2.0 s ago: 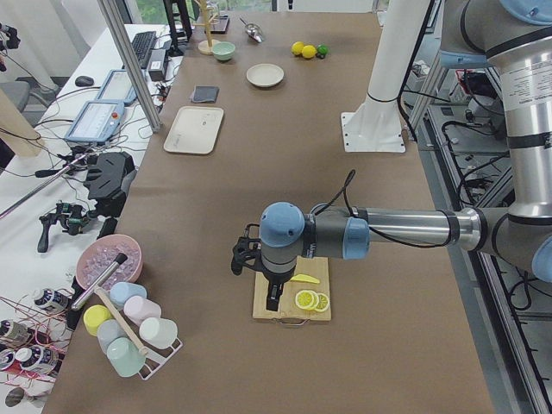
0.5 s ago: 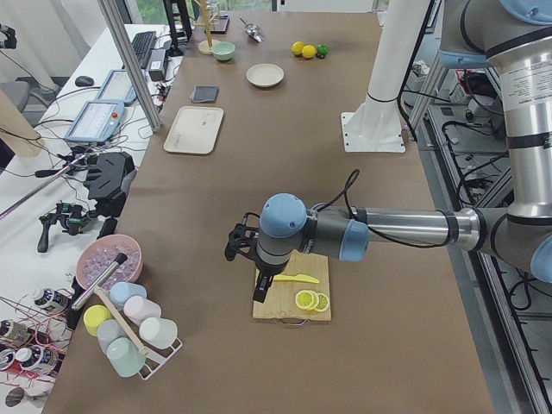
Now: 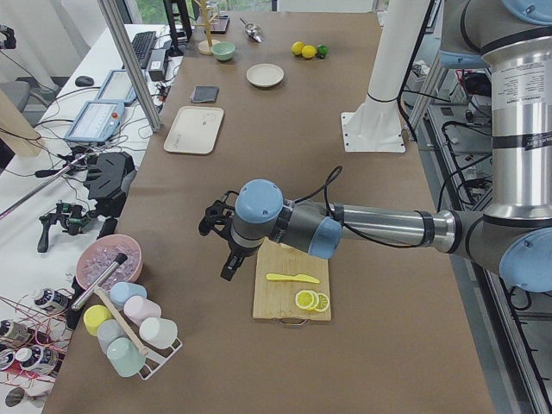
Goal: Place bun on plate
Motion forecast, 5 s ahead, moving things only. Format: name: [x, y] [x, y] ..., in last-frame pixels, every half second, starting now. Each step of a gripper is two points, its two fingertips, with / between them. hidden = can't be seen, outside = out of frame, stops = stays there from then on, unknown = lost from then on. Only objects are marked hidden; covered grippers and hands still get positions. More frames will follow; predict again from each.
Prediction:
cream round plate: [265, 75] [265, 75] [265, 75] [265, 75] [265, 75] [265, 75] [264, 81] [261, 91] [259, 102] [266, 117] [275, 133]
robot's left gripper: [230, 274]/[246, 246] [228, 256]/[243, 229] [237, 234]/[247, 207] [243, 226]/[252, 200] [245, 226]/[254, 201] stops
robot's right gripper: [275, 3]/outside [271, 15]/[270, 9] [275, 33]/[275, 27] [275, 53]/[275, 49] [264, 65]/[266, 61] [266, 70]/[267, 68] [267, 70]/[268, 70] [266, 71]/[266, 71] [265, 91]/[266, 91] [275, 110]/[275, 110] [283, 118]/[284, 117]

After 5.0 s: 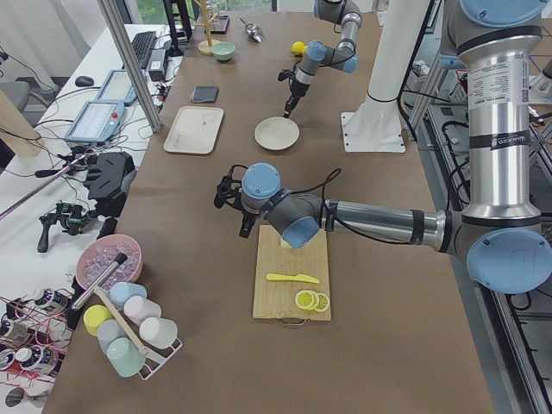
pale bun: [290, 241] [290, 241] [290, 241] [290, 241] [290, 241] [289, 235] [288, 228] [287, 223] hidden hidden [283, 128]
robot's left gripper: [246, 230]/[255, 205] [246, 230]/[255, 204] [253, 228]/[260, 205] [269, 242]/[274, 220] [283, 253]/[288, 231] [285, 252]/[289, 233] [287, 249]/[290, 238] [284, 220]/[285, 218] [273, 176]/[274, 174] [278, 140]/[278, 138] [284, 131]/[284, 129]
robot's right gripper: [283, 118]/[284, 118] [277, 113]/[282, 108] [262, 81]/[268, 74] [258, 45]/[261, 38] [264, 20]/[265, 14] [269, 11]/[268, 5] [270, 11]/[270, 4] [272, 10]/[271, 3] [277, 8]/[276, 1] [281, 8]/[280, 0] [283, 8]/[283, 0]

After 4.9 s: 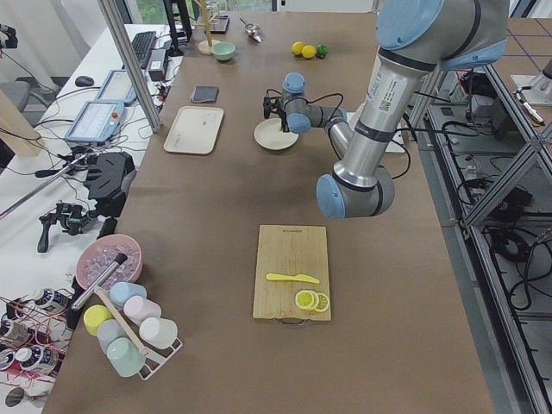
robot's left gripper: [283, 131]/[283, 129] [282, 134]/[282, 129] [281, 137]/[281, 124] [281, 135]/[281, 119] [274, 133]/[274, 116] [258, 155]/[262, 139] [226, 210]/[238, 189] [218, 273]/[235, 248] [239, 304]/[253, 273] [254, 322]/[266, 290] [262, 326]/[263, 292]

